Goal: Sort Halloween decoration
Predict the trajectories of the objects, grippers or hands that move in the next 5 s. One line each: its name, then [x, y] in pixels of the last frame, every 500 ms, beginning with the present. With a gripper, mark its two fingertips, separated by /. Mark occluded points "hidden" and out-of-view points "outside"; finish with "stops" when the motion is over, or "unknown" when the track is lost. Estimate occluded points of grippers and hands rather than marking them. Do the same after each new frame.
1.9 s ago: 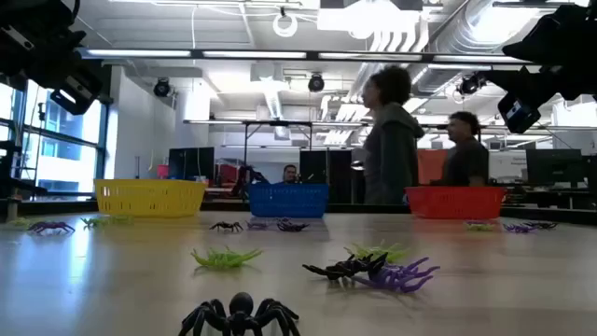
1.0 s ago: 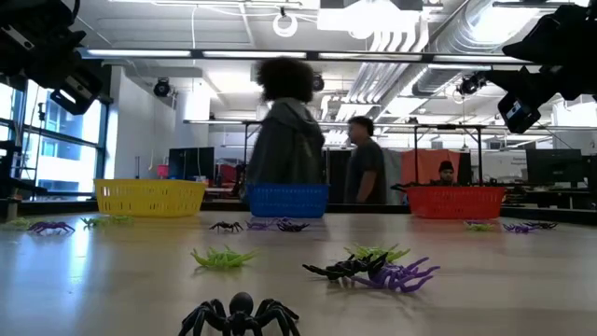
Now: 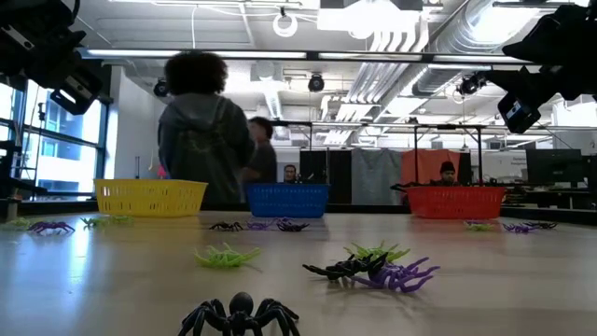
robot's right gripper: [503, 55]/[486, 77] [503, 55]/[486, 77] [503, 55]/[486, 77] [503, 55]/[486, 77] [503, 55]/[486, 77] [503, 55]/[486, 77] [503, 55]/[486, 77] [503, 55]/[486, 77] [503, 55]/[486, 77] [485, 61]/[473, 81] [466, 72]/[461, 90]

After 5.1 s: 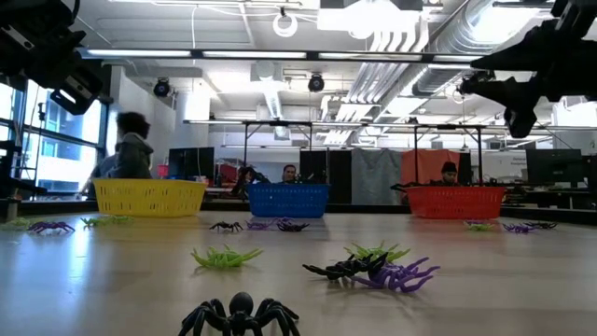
black toy spider: [540, 225] [540, 225] [540, 225] [540, 225] [540, 225] [539, 224] [531, 208] [502, 177] [455, 146] [457, 174] hidden
robot's right gripper: [471, 68]/[465, 88] [488, 82]/[489, 101] [527, 179]/[531, 180] [531, 211]/[536, 206] [532, 236]/[536, 229] [537, 232]/[537, 232] [550, 224]/[550, 223] [486, 166]/[486, 166] [446, 148]/[446, 148] [447, 179]/[447, 179] [444, 179]/[449, 178]

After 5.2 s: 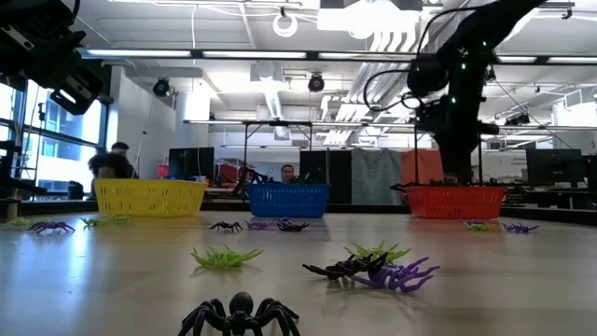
purple toy spider: [479, 223] [479, 223] [479, 223] [479, 223] [461, 208] [377, 148] [315, 139] [304, 174] hidden hidden hidden
robot's right gripper: [443, 170]/[450, 170] [461, 169]/[465, 170] [468, 219]/[474, 219] [478, 229]/[483, 229] [476, 222]/[477, 222] [364, 124]/[364, 124] [306, 147]/[306, 147] [299, 175]/[299, 175] [301, 169]/[307, 170] [315, 146]/[318, 150] [292, 195]/[299, 196]

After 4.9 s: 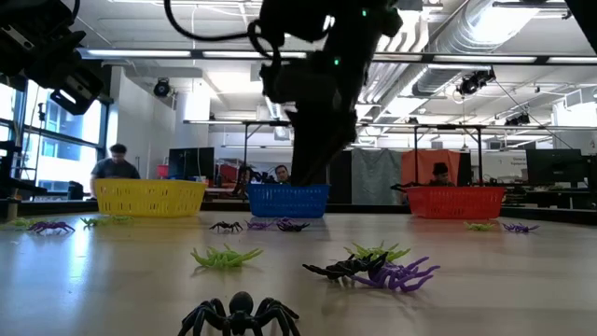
black toy spider: [292, 227] [291, 227] [290, 227] [289, 226] [309, 230] stops
robot's right gripper: [294, 186]/[301, 187] [294, 215]/[304, 219] [288, 238]/[298, 241] [292, 240]/[293, 241] [325, 179]/[325, 179] [326, 171]/[326, 171] [313, 224]/[313, 224] [310, 221]/[311, 221] [311, 219]/[312, 219] [292, 210]/[305, 217] [295, 222]/[309, 227]

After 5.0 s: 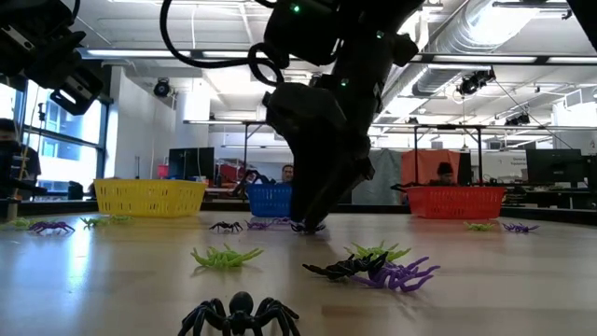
black toy spider: [308, 229] [307, 228] [330, 216] [391, 184] [436, 172] [446, 189] hidden hidden hidden hidden hidden
robot's left gripper: [79, 31]/[48, 2] [79, 31]/[48, 2] [79, 31]/[48, 2] [79, 31]/[48, 2] [79, 31]/[48, 2] [79, 31]/[48, 2] [79, 31]/[48, 2] [79, 31]/[48, 2] [84, 33]/[55, 5] [146, 78]/[145, 65] [146, 79]/[144, 65]
robot's right gripper: [295, 222]/[309, 227] [306, 250]/[314, 250] [322, 236]/[323, 236] [414, 179]/[414, 179] [441, 173]/[441, 173] [443, 195]/[443, 195] [436, 196]/[442, 194] [425, 165]/[430, 163] [376, 48]/[380, 54] [392, 1]/[398, 11] [397, 2]/[402, 12]

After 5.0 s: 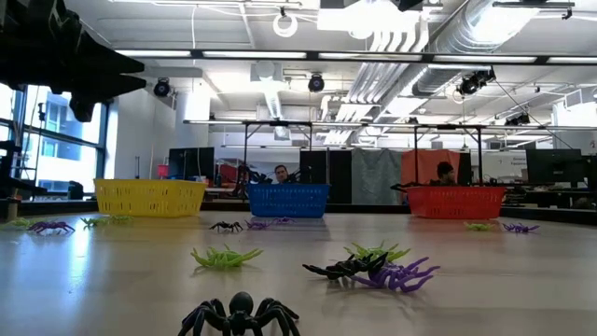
black toy spider: [226, 227] [226, 227] [226, 227] [226, 227] [226, 227] [227, 227] [228, 227] [231, 225] [235, 214] [256, 181] [311, 126]
robot's left gripper: [146, 79]/[144, 65] [146, 67]/[142, 49] [153, 19]/outside [200, 99]/[198, 86] [218, 176]/[219, 165] [236, 212]/[234, 209] [232, 211]/[227, 215] [223, 241]/[219, 247] [222, 230]/[222, 230] [248, 176]/[248, 176] [309, 127]/[309, 127]
robot's right gripper: [397, 2]/[402, 12] [400, 5]/[406, 14] [407, 15]/[413, 24] [451, 42]/[458, 46] [473, 55]/[478, 58] [474, 55]/[478, 58] [475, 55]/[478, 58] [474, 55]/[477, 58] [475, 55]/[477, 58] [475, 55]/[477, 57] [485, 32]/[489, 38]

